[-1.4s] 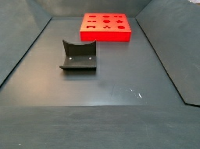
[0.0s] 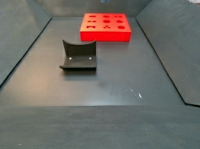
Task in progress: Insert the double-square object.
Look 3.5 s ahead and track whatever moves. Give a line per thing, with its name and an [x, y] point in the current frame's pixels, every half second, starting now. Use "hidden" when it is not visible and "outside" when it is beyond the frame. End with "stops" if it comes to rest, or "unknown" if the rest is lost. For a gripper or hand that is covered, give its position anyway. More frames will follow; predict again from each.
blue-gray double-square peg: [105, 1] [106, 2] [101, 1] [94, 3] [91, 5] [91, 8] [91, 9] [91, 10]

